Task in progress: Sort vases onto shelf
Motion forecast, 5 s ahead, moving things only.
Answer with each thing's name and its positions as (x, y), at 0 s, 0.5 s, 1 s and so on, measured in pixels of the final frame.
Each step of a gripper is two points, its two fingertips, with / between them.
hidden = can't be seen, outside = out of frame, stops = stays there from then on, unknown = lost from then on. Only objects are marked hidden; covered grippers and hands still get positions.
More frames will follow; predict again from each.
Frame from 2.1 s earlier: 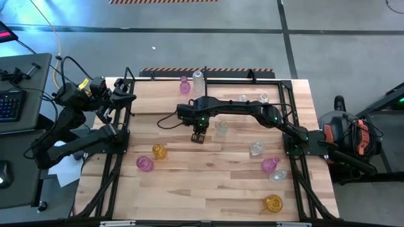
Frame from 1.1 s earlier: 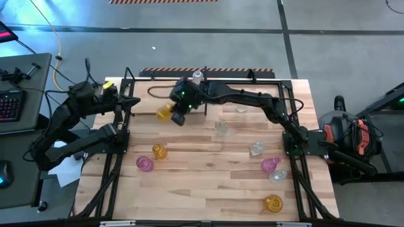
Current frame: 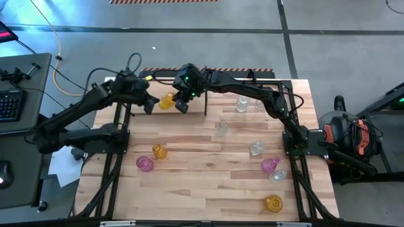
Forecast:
amber glass vase: (168, 101) (176, 100) (180, 102) (184, 104) (187, 103) stops
robot's left gripper: (160, 101)/(160, 101) (171, 101)/(171, 101) (169, 97)/(169, 97) (160, 92)/(160, 92) (160, 92)/(160, 92) (160, 92)/(160, 92) (160, 92)/(160, 92) (169, 97)/(169, 97) (186, 99)/(186, 101) (189, 98)/(188, 105) (186, 97)/(186, 104)
robot's right gripper: (173, 99)/(173, 99) (177, 97)/(177, 97) (179, 102)/(179, 102) (188, 101)/(188, 101) (189, 99)/(189, 98) (188, 100)/(188, 98) (184, 98)/(184, 97) (177, 78)/(178, 76) (206, 78)/(207, 77) (215, 83)/(216, 82) (216, 85)/(217, 83)

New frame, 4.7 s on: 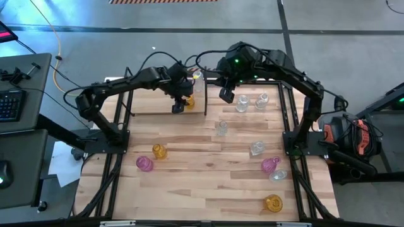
amber glass vase: (189, 101) (189, 101) (189, 101) (182, 99) (174, 95) (173, 91) (172, 86) (172, 86) (169, 86) (163, 86) (159, 86)
robot's left gripper: (189, 97)/(189, 104) (187, 96)/(186, 104) (188, 98)/(188, 105) (180, 97)/(180, 104) (171, 91)/(172, 98) (170, 82)/(172, 89) (170, 79)/(173, 86) (171, 78)/(173, 85) (167, 81)/(170, 88) (160, 83)/(162, 89) (154, 78)/(158, 83)

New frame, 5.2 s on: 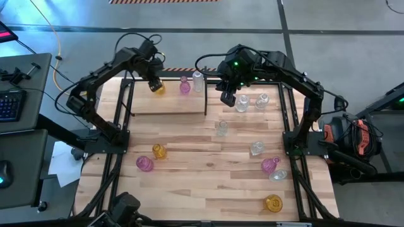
amber glass vase: (159, 87) (158, 89) (151, 90) (151, 89) (150, 89) (149, 89) (148, 88) stops
robot's left gripper: (155, 78)/(158, 83) (154, 85)/(157, 89) (148, 83)/(151, 88) (145, 82)/(149, 86) (144, 83)/(147, 87) (142, 83)/(146, 87) (147, 79)/(149, 84) (157, 87)/(157, 89) (155, 87)/(155, 87) (152, 87)/(152, 87) (148, 86)/(148, 86)

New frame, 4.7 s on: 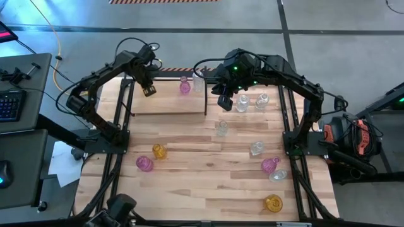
robot's left gripper: (150, 86)/(150, 86) (147, 85)/(147, 85) (154, 89)/(154, 89) (157, 107)/(157, 107) (136, 135)/(136, 135) (133, 149)/(133, 153) (137, 152)/(137, 160) (140, 152)/(141, 161) (139, 156)/(139, 164) (137, 162)/(137, 163) (132, 157)/(132, 158)

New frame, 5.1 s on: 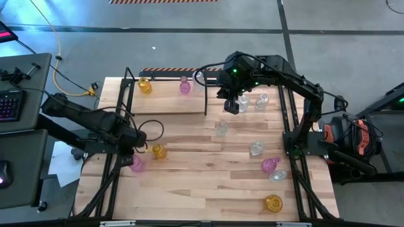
pink ribbed glass vase: (136, 163) (138, 146) (146, 127) (170, 108) (176, 104) (183, 99) (185, 98) (184, 100) (183, 101) (183, 99) (185, 97)
robot's left gripper: (131, 156)/(131, 157) (132, 140)/(133, 141) (141, 125)/(141, 126) (167, 101)/(167, 102) (179, 94)/(180, 95) (179, 92)/(179, 93) (180, 91)/(181, 92) (180, 91)/(181, 92) (182, 90)/(183, 92) (180, 87)/(181, 90) (182, 85)/(183, 88)

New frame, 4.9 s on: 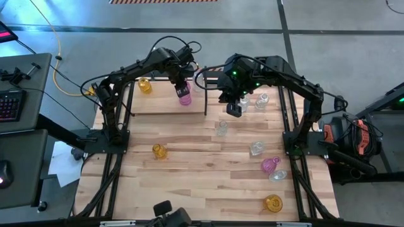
clear glass vase: (222, 128) (222, 128) (222, 128) (222, 128) (222, 128) (222, 128) (222, 128) (222, 128) (219, 134) (205, 122) (192, 111)
robot's left gripper: (182, 85)/(183, 88) (183, 85)/(184, 87) (182, 83)/(183, 86) (165, 95)/(166, 98) (155, 125)/(156, 128) (146, 127)/(147, 130) (126, 115)/(126, 119) (120, 115)/(120, 119) (120, 115)/(120, 118) stops
robot's right gripper: (219, 102)/(220, 100) (219, 102)/(220, 100) (219, 102)/(219, 100) (219, 102)/(219, 100) (225, 105)/(225, 104) (221, 128)/(222, 127) (219, 131)/(220, 129) (221, 127)/(223, 123) (222, 131)/(224, 127) (211, 125)/(211, 125) (197, 107)/(197, 107)

